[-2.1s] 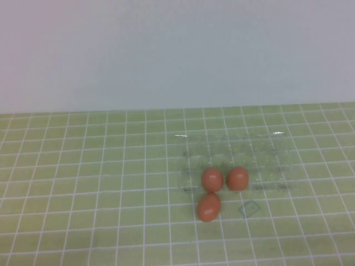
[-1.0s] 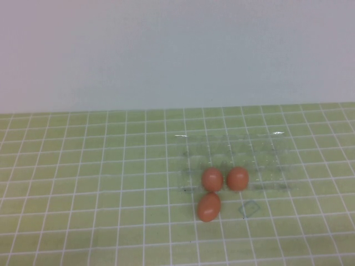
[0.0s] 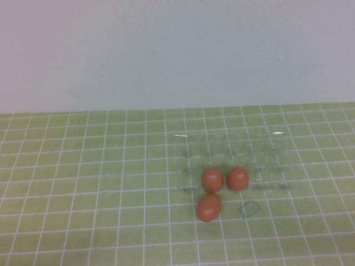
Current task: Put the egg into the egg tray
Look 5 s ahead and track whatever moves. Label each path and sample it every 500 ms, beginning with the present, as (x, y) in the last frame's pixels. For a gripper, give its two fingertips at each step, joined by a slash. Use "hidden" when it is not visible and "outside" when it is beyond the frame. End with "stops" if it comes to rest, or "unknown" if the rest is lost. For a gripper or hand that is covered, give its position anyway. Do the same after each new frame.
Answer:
brown egg: (209, 207) (209, 207) (209, 207) (209, 207) (209, 207) (209, 207) (209, 207) (209, 207) (211, 208) (214, 209) (216, 210)
robot's right gripper: outside outside outside (333, 168)/(333, 168) (258, 198)/(258, 198) (199, 209)/(229, 209) (201, 207)/(233, 208) (196, 201)/(227, 202) (202, 203)/(230, 202) (201, 203)/(228, 200) (199, 205)/(225, 200)

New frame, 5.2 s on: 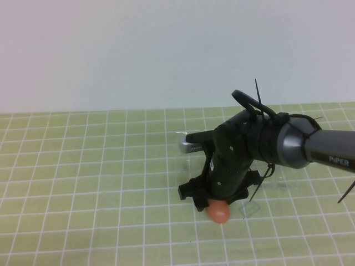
brown egg: (217, 210) (210, 176) (205, 147) (233, 148) (262, 152) (266, 162) (262, 165) (261, 166) (262, 166) (262, 160) (265, 159)
robot's right gripper: (201, 205)/(224, 201) (196, 200)/(215, 194) (182, 143)/(202, 136) (233, 132)/(254, 130) (249, 147)/(270, 146) (254, 152)/(275, 154) (249, 157)/(269, 159) (250, 158)/(270, 158) (251, 160)/(270, 160) (251, 152)/(271, 152) (253, 151)/(273, 153)

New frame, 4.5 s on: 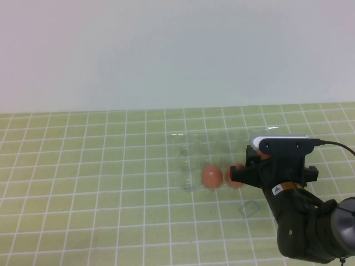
brown egg: (262, 160) (265, 159) (262, 158) (263, 157) (264, 156) (266, 156) (261, 155) (253, 154) (259, 155) (261, 159) (260, 163)
robot's right gripper: (251, 152)/(271, 152) (253, 151)/(273, 153) (250, 153)/(270, 153) (250, 152)/(270, 153) (250, 152)/(270, 153) (258, 153)/(279, 154) (248, 148)/(269, 149) (241, 146)/(261, 147) (248, 148)/(268, 149) (250, 156)/(270, 157) (249, 156)/(270, 157)

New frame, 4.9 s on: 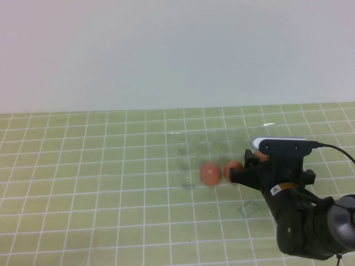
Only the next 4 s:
robot's right gripper: (249, 156)/(270, 157) (248, 160)/(270, 160) (244, 132)/(269, 130) (283, 58)/(284, 58) (300, 51)/(300, 51) outside outside outside outside

